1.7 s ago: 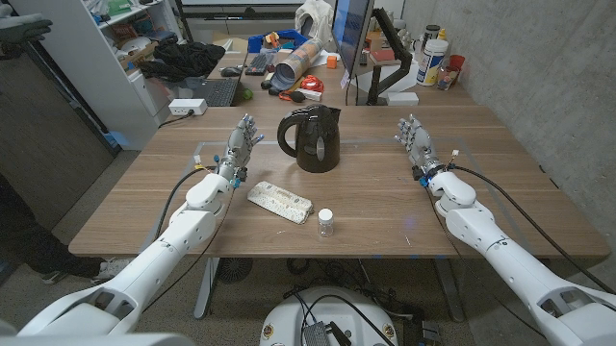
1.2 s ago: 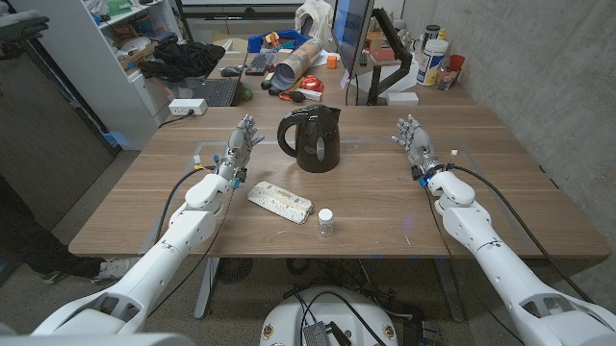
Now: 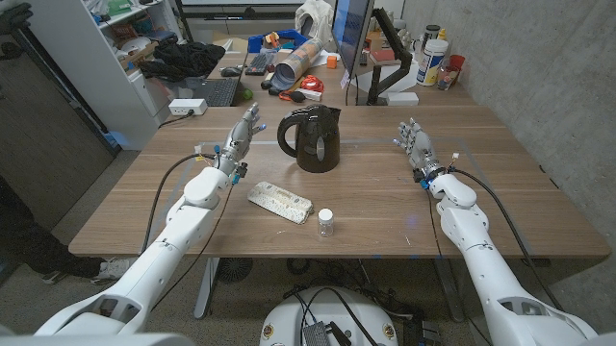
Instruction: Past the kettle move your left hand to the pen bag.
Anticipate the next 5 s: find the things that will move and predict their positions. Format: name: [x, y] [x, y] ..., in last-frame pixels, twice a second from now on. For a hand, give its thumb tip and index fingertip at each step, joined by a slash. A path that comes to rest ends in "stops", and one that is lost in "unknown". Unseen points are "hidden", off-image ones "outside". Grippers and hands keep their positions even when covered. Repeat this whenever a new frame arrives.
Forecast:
left robot hand: [266, 126]/[258, 107] [272, 121]/[265, 99] [277, 116]/[273, 92] [282, 108]/[282, 87] [288, 100]/[290, 82] [293, 100]/[297, 80] [299, 102]/[303, 80] [304, 108]/[309, 85] [310, 115]/[315, 90] [314, 122]/[321, 97] [313, 130]/[323, 105]

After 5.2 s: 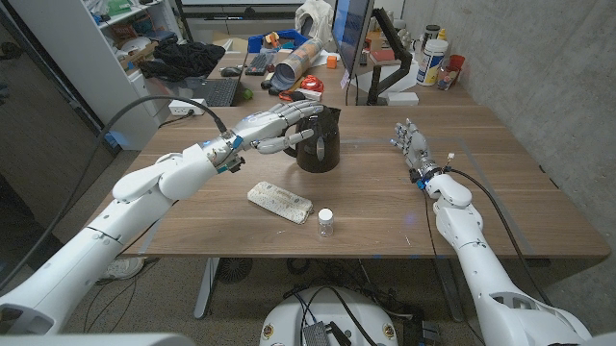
left robot hand: [313, 133]/[323, 109] [311, 136]/[321, 113] [307, 141]/[318, 118] [306, 146]/[317, 124] [305, 151]/[316, 130] [304, 156]/[315, 136] [303, 160]/[314, 140] [302, 165]/[313, 145] [301, 169]/[312, 150] [299, 172]/[310, 153] [298, 175]/[308, 157]

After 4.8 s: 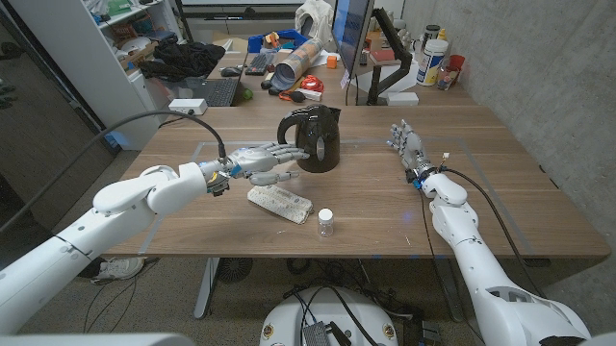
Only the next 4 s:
left robot hand: [298, 174]/[309, 156] [298, 176]/[307, 159] [295, 179]/[305, 162] [293, 182]/[304, 164] [292, 184]/[302, 167] [289, 187]/[302, 169] [286, 189]/[301, 172] [284, 192]/[302, 175] [285, 194]/[302, 177]

